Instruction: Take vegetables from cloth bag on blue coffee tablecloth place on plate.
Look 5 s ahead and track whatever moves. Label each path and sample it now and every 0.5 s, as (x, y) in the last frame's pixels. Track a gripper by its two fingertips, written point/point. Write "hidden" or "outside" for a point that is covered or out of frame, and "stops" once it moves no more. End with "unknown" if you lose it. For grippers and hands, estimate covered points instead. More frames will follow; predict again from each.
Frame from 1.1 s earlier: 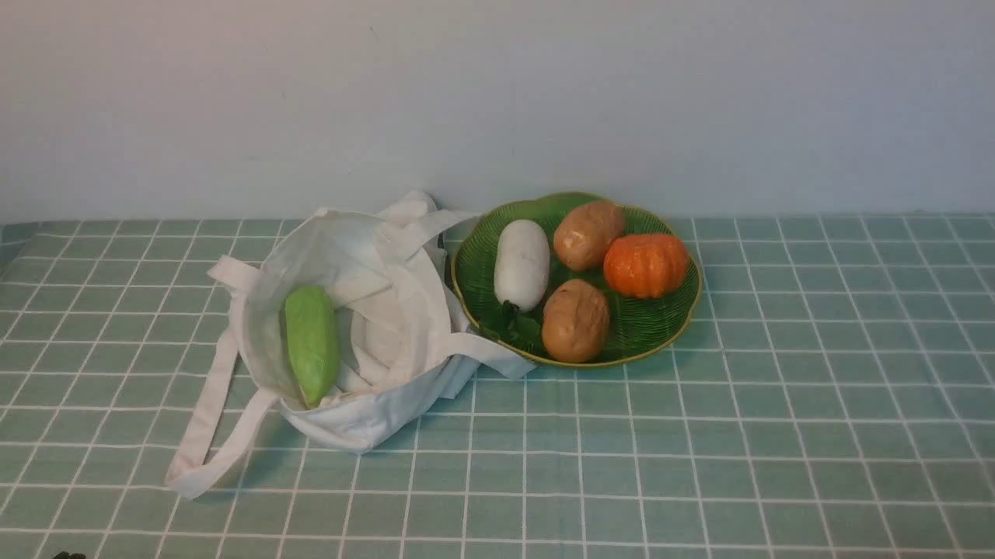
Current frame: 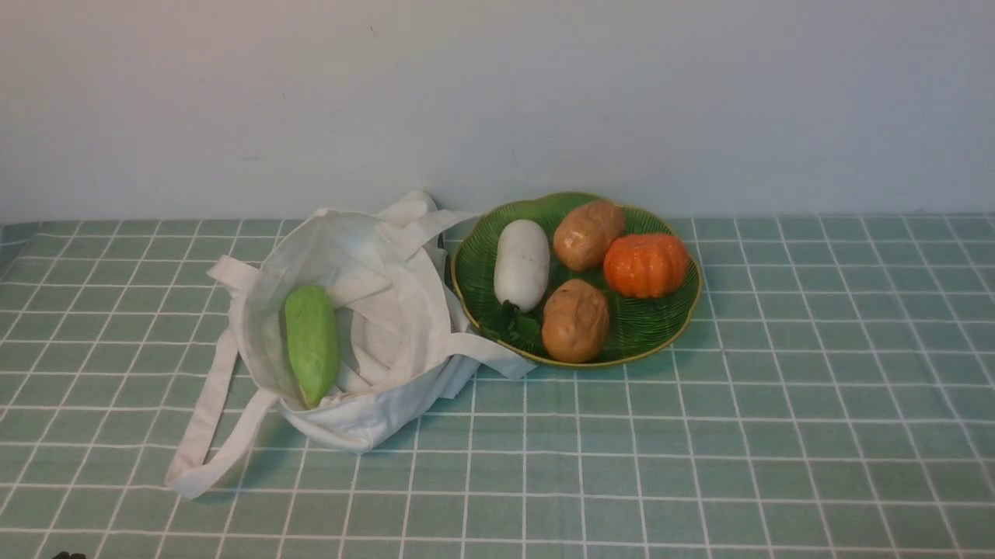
green gourd: (311, 343) (311, 343) (311, 343) (311, 343) (311, 343) (311, 343) (311, 343) (315, 333) (336, 244) (489, 216) (551, 227)
robot's left gripper: outside outside (188, 552)/(188, 552) (163, 483)/(163, 483) (263, 514)/(263, 514) (335, 360)/(349, 360) (307, 325)/(365, 330) (303, 337)/(358, 337) (317, 269)/(360, 286) (529, 187)/(572, 192) (533, 219)/(589, 212)

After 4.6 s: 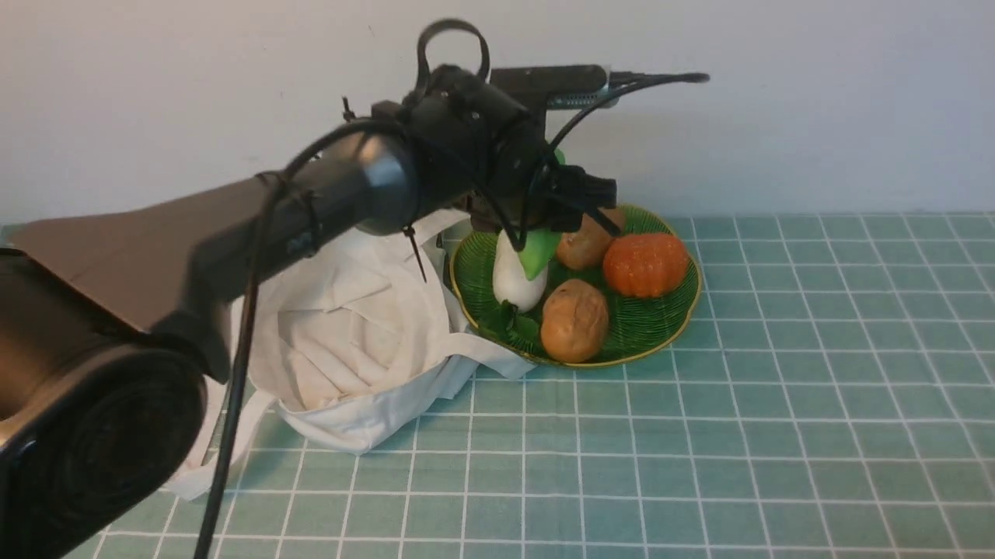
green gourd: (543, 214) (554, 232) (558, 239) stops
robot's left gripper: (536, 206)/(578, 205) (525, 223)/(588, 217) (420, 128)/(426, 131) (295, 286)/(295, 286) (239, 507)/(239, 507) (231, 554)/(231, 554) (104, 515)/(104, 515) outside outside stops

